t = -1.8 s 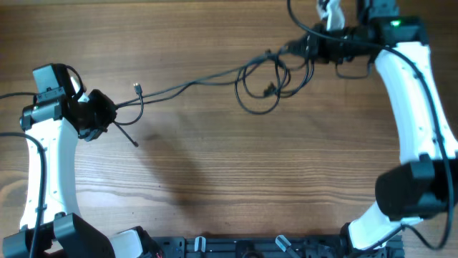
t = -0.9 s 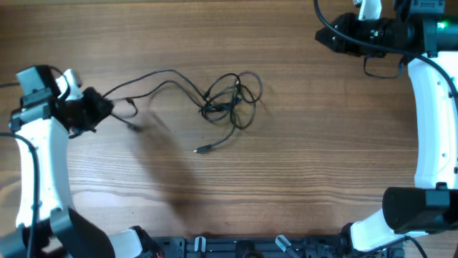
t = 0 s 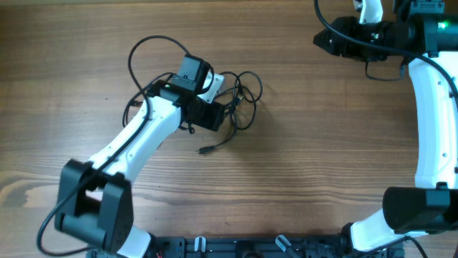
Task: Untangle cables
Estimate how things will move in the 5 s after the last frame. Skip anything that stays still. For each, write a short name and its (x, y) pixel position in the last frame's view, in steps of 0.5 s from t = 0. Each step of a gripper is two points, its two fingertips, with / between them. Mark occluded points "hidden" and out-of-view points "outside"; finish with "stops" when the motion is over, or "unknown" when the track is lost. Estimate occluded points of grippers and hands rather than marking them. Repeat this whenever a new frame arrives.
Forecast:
thick black cable: (200, 99) (201, 85) (201, 80) (192, 77) (177, 56) (170, 36) (149, 42) (153, 42) (160, 58) (163, 67) (158, 63)
thin black cable: (232, 112) (229, 89) (224, 90) (211, 104) (191, 85) (172, 73) stops
black cable with looped end: (183, 112) (177, 114) (174, 121) (174, 128) (169, 123) (166, 120) stops
robot's left gripper: (204, 113)/(222, 120) (220, 118)/(220, 118) (193, 66)/(193, 66) (198, 54)/(198, 54) (165, 5)/(165, 4) outside outside outside (158, 52)/(158, 52) (136, 55)/(136, 55) (141, 64)/(141, 64)
robot's right gripper: (314, 40)/(328, 44) (314, 41)/(328, 45) (279, 49)/(293, 50) (243, 56)/(256, 53) (245, 55)/(258, 54) (241, 55)/(254, 53) (212, 59)/(223, 54) (167, 66)/(175, 52) (193, 58)/(202, 60) (193, 60)/(207, 65) (201, 56)/(214, 65)

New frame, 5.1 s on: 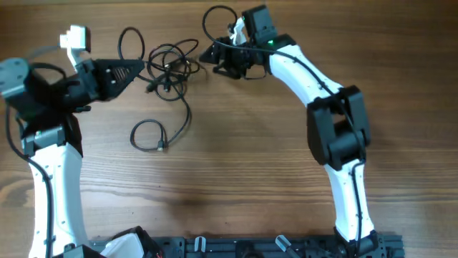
thick black cable: (156, 60) (148, 80) (147, 93) (150, 94) (170, 99) (161, 82) (133, 62) (101, 62) (96, 67) (107, 74) (129, 79)
thin black cable: (170, 73) (165, 72) (165, 72) (172, 71) (212, 67) (214, 71) (207, 90) (163, 93) (150, 94) stops
black cable with looped end: (165, 122) (162, 119) (159, 120) (162, 118) (176, 109) (180, 116) (170, 124) (146, 128) (140, 129) stops
robot's left gripper: (142, 64)/(142, 64) (135, 106)/(135, 106) (138, 145)/(138, 144) (136, 146)/(136, 146) (129, 133)/(129, 133) (120, 101)/(120, 101) (76, 42)/(76, 42) (41, 18)/(41, 18) (57, 35)/(57, 35) (76, 57)/(76, 56) (121, 81)/(121, 81)
robot's right gripper: (200, 60)/(212, 70) (182, 60)/(193, 72) (179, 48)/(189, 57) (177, 64)/(178, 64) (224, 42)/(224, 42) (233, 44)/(234, 44) (236, 78)/(238, 78) (214, 85)/(231, 76) (159, 88)/(169, 76) (143, 82)/(152, 70) (146, 72)/(157, 68)

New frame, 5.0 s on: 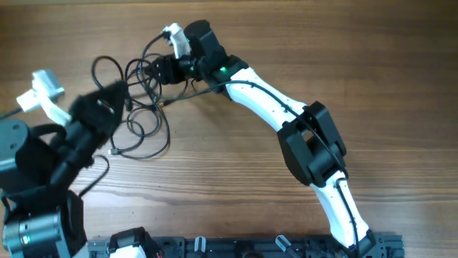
thick black cable: (129, 79) (145, 110) (159, 122) (163, 123) (172, 103) (126, 54) (123, 60) (130, 62) (152, 56) (154, 67) (135, 101)
thin black cable: (149, 95) (149, 95) (149, 95) (149, 97) (198, 75) (228, 95) (231, 93) stops
black cable with looped end: (140, 129) (140, 129) (140, 129) (140, 129) (162, 120) (180, 118) (178, 115) (174, 116) (172, 116) stops
robot's left gripper: (121, 81)/(121, 81) (142, 114)/(142, 114) (172, 130)/(172, 130) (183, 136)/(183, 136) (157, 122)/(157, 122) (84, 26)/(84, 26) outside outside outside outside (55, 54)/(55, 54)
robot's right gripper: (146, 72)/(157, 68) (137, 76)/(149, 85) (133, 62)/(145, 73) (125, 80)/(126, 80) (204, 32)/(204, 32) (246, 70)/(246, 70) (256, 75)/(257, 75) (256, 79)/(260, 80) (236, 50)/(253, 45) (181, 64)/(196, 57) (151, 90)/(164, 83)

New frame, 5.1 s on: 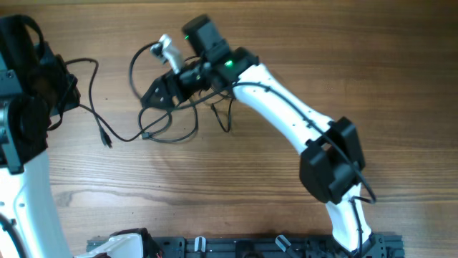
thick black cable: (130, 109) (133, 104) (137, 102) (159, 91) (210, 48) (218, 60) (247, 67) (312, 54) hidden hidden hidden
thin black cable: (233, 92) (233, 92) (233, 92) (232, 92) (230, 93) (231, 93) (239, 92) (269, 98) (271, 103) (273, 107) (273, 109)
black cable with looped end: (170, 116) (170, 116) (170, 116) (173, 117) (183, 120) (185, 120) (195, 122) (236, 128) (247, 132) (258, 135) (262, 136)
robot's left gripper: (56, 67)/(56, 66) (68, 70)/(68, 70) (70, 74)/(70, 74) (70, 127)/(57, 89) (63, 129)/(74, 89) (61, 123)/(75, 88) (60, 124)/(76, 88) (60, 124)/(76, 87) (60, 121)/(79, 86) (62, 118)/(80, 84) (62, 114)/(80, 81)
robot's right gripper: (142, 104)/(154, 95) (116, 131)/(123, 117) (110, 139)/(112, 136) (162, 106)/(162, 106) (216, 16)/(217, 16) (244, 62)/(245, 62) (274, 43)/(274, 43) outside (286, 45)/(286, 45) outside outside

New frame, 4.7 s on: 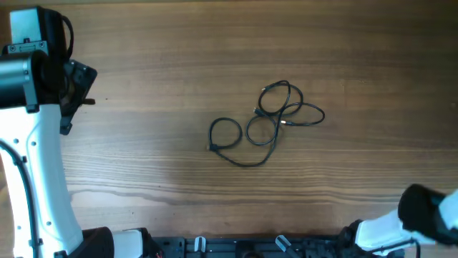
thin black cable: (273, 109) (273, 109) (273, 109) (273, 109) (273, 109) (273, 111) (257, 100) (230, 81) (214, 68) (215, 65) (251, 56)
robot's left gripper: (62, 117)/(80, 84) (62, 112)/(79, 79) (77, 95)/(88, 79) (217, 68)/(217, 68) (270, 72)/(289, 70) (284, 102)/(293, 102) (255, 63)/(255, 63) (188, 5)/(188, 5) (184, 4)/(184, 4) (180, 12)/(185, 6) (130, 41)/(157, 10)
robot's right gripper: outside outside (405, 7)/(430, 30) (408, 0)/(437, 20) (405, 4)/(435, 23) (405, 4)/(435, 23) (380, 10)/(411, 24) (311, 21)/(340, 22) (229, 39)/(241, 19) (212, 38)/(212, 38) (248, 24)/(249, 24)

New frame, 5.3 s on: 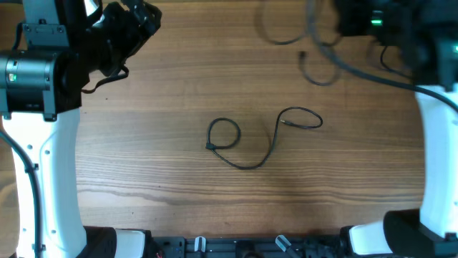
thin black cable: (303, 44) (386, 100) (435, 134) (431, 136) stops
black cable with looped end: (260, 138) (260, 138) (260, 138) (260, 138) (260, 138) (260, 137) (260, 137) (255, 136) (336, 53) (388, 86) (395, 120)
robot's left gripper: (130, 45)/(158, 15) (130, 48)/(158, 17) (131, 51)/(158, 20) (125, 58)/(156, 30) (116, 60)/(149, 32) stops
robot's right gripper: (346, 0)/(347, 0) outside outside (307, 68)/(336, 76) (256, 147)/(287, 148) (262, 162)/(273, 163) (265, 153)/(272, 153) (272, 145)/(272, 145) (369, 46)/(369, 46) (420, 78)/(420, 78) (399, 70)/(426, 96)

